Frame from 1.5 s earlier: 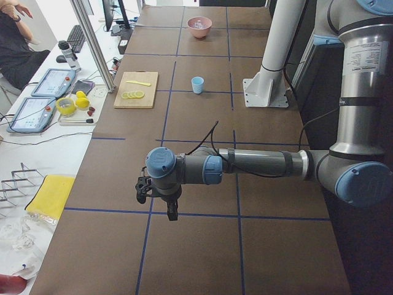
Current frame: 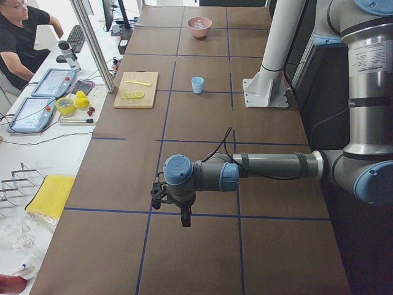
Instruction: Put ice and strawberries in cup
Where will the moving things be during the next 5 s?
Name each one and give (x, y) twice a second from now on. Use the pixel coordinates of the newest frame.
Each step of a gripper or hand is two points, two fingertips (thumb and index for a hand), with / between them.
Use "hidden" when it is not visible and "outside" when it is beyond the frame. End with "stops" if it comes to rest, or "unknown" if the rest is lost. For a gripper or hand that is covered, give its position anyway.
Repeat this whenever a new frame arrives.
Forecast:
hand on the left: outside outside outside outside outside outside (22, 44)/(21, 47) (16, 45)/(14, 49) (11, 47)/(9, 51) stops
hand on the right: (60, 36)/(61, 38) (60, 30)/(62, 34) (60, 25)/(62, 29) (60, 20)/(63, 24) (62, 21)/(64, 26) (63, 22)/(66, 27) (65, 23)/(67, 28) stops
robot's right gripper: (197, 4)/outside (197, 5)/outside (197, 5)/outside (199, 9)/(198, 4) (204, 17)/(203, 12) (208, 22)/(206, 17) (208, 26)/(206, 21) (204, 28)/(204, 23) (202, 29)/(203, 24) stops

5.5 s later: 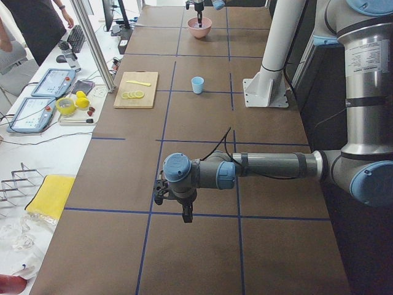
clear ice cube: (200, 26) (199, 29) (198, 31) (198, 41) (200, 57) (201, 74) (200, 79) hidden hidden hidden hidden
hand on the left: (12, 47)/(10, 52) outside outside outside outside (14, 41)/(12, 45) (22, 42)/(21, 47) (24, 43)/(23, 48) (18, 44)/(16, 50) (13, 45)/(10, 50) (20, 26)/(21, 33)
hand on the right: (68, 25)/(71, 28) (68, 25)/(70, 29) (68, 25)/(70, 29) (68, 25)/(70, 29) (68, 25)/(70, 29) (68, 25)/(71, 28) (69, 25)/(71, 28) (67, 24)/(69, 28) (63, 23)/(66, 28) (60, 22)/(63, 27) (60, 20)/(63, 25)
robot's right gripper: (202, 29)/(202, 27) (202, 27)/(202, 25) (201, 26)/(202, 25) (200, 47)/(201, 46) (204, 72)/(206, 71) (203, 79)/(205, 78) (201, 80)/(203, 79) (200, 81)/(205, 77) (195, 67)/(200, 63) (198, 45)/(201, 41) (202, 30)/(201, 25)

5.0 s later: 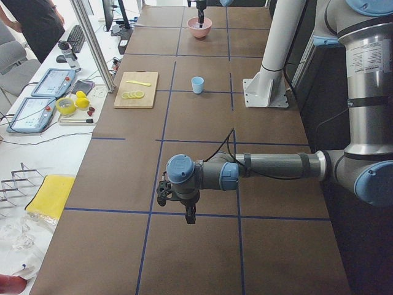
hand on the left: (20, 25)/(21, 32) (22, 22)/(22, 28) (23, 18)/(23, 23) (24, 18)/(24, 23) stops
hand on the right: (60, 20)/(63, 25) (63, 20)/(66, 24) (67, 20)/(69, 24) stops
robot's right gripper: (202, 29)/(201, 24) (204, 23)/(200, 18) (204, 22)/(199, 17) (205, 23)/(200, 18) (204, 24)/(200, 19) (203, 25)/(200, 21) (203, 25)/(200, 21) (203, 25)/(200, 22) (202, 25)/(201, 23) (201, 21)/(200, 20) (202, 16)/(201, 15)

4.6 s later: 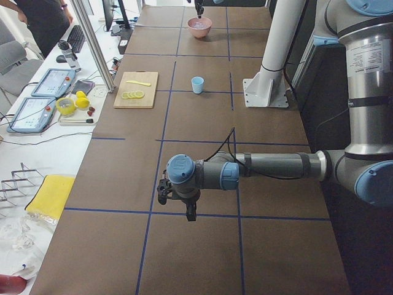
clear ice cube: (200, 18) (199, 23) (198, 28) (199, 48) (200, 68) (199, 79) (198, 81) hidden hidden hidden hidden
hand on the left: (26, 19)/(26, 25) (25, 18)/(26, 24) (25, 18)/(26, 24) (29, 26)/(28, 32) (33, 34)/(30, 40) (39, 40)/(36, 47) (46, 40)/(44, 48) (50, 36)/(52, 43) (52, 34)/(57, 40) outside outside
robot's right gripper: (202, 20)/(201, 18) (202, 17)/(201, 16) (200, 30)/(200, 29) (202, 56)/(203, 55) (202, 74)/(203, 73) (200, 80)/(202, 79) (198, 81)/(203, 77) (197, 79)/(202, 76) (198, 66)/(203, 62) (200, 46)/(204, 43) (203, 31)/(207, 27)

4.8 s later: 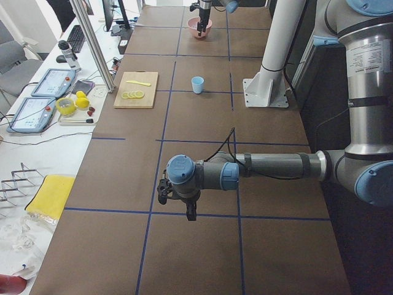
clear ice cube: hidden hidden hidden (198, 25) (198, 25) (198, 24) (198, 24) (198, 27) (198, 39) (199, 51) (199, 61)
robot's right gripper: (201, 38)/(205, 34) (202, 27)/(207, 23) (198, 24)/(204, 21) (198, 25)/(204, 22) (198, 26)/(204, 23) (198, 26)/(203, 24) (199, 26)/(201, 25) (198, 23)/(200, 22) (197, 24)/(199, 23) (197, 44)/(199, 44) (199, 67)/(202, 66)

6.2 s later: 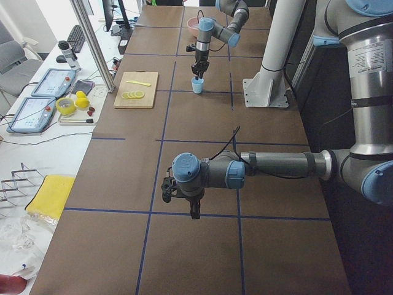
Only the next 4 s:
robot's left gripper: (198, 214)/(198, 192) (197, 213)/(198, 192) (196, 202)/(198, 183) (199, 182)/(200, 165) (196, 182)/(197, 167) (192, 184)/(194, 169) (191, 182)/(193, 168) (192, 180)/(194, 169) (196, 179)/(197, 170)
robot's right gripper: (198, 81)/(202, 79) (195, 79)/(202, 76) (195, 56)/(205, 54) (199, 40)/(207, 38) stops

